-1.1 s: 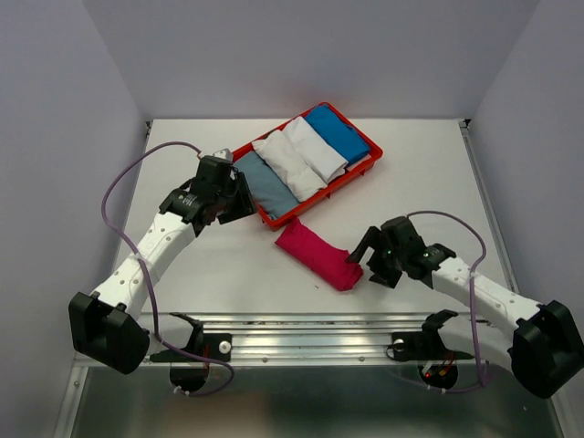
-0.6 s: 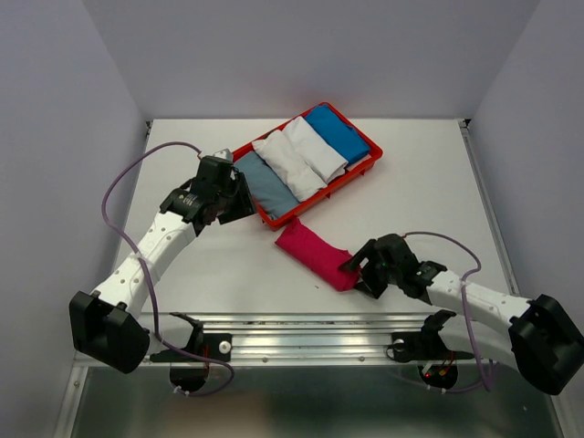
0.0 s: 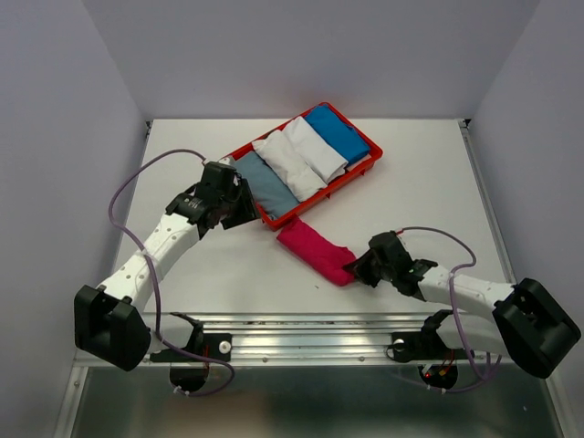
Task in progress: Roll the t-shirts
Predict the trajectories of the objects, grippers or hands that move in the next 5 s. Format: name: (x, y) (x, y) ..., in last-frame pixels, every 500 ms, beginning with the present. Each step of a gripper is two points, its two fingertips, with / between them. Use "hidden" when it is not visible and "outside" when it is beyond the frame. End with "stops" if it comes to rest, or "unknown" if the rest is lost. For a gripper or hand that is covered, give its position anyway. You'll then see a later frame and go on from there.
rolled pink t-shirt: (317, 252) (327, 263) (327, 264) (327, 266) (328, 267) (328, 269) (328, 272) (325, 275) (323, 273) (315, 253) (300, 218)
robot's left gripper: (246, 220)/(260, 215) (269, 258)/(287, 253) (277, 260)/(298, 257) (283, 254)/(302, 253) (292, 259)/(311, 257) (296, 264)/(303, 263) (298, 266)/(298, 266) (292, 273)/(292, 273) (290, 273)/(290, 273) (291, 256)/(291, 256) (280, 206)/(280, 206)
robot's right gripper: (347, 270)/(347, 270) (358, 279)/(359, 280) (360, 280)/(362, 281) (360, 280)/(362, 281) (360, 280)/(362, 281) (360, 280)/(362, 281) (356, 278)/(370, 284) (351, 278)/(373, 290) (351, 282)/(354, 284) (353, 271)/(357, 273) (343, 239)/(347, 241)

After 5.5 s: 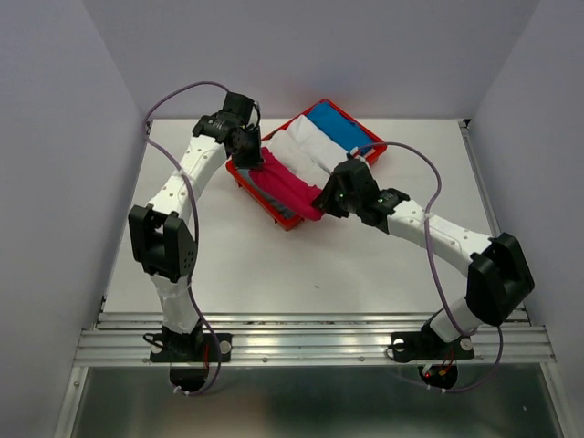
rolled pink t-shirt: (286, 183) (275, 178) (273, 182) stops
robot's left gripper: (259, 167)/(259, 167) (249, 160)/(249, 160) (251, 169)/(251, 169) (248, 167)/(248, 167) (249, 169)/(249, 169) (227, 154)/(243, 150) (248, 146)/(248, 146) (254, 168)/(254, 168) (252, 165)/(252, 165) (239, 138)/(246, 136) (208, 157)/(217, 155)
robot's right gripper: (314, 205)/(318, 206) (297, 196)/(301, 197) (293, 203)/(297, 205) (288, 206)/(292, 207) (288, 205)/(292, 207) (293, 200)/(320, 206) (306, 199)/(306, 199) (297, 205)/(297, 205) (303, 192)/(303, 192) (306, 179)/(337, 181) (371, 201)/(404, 210)

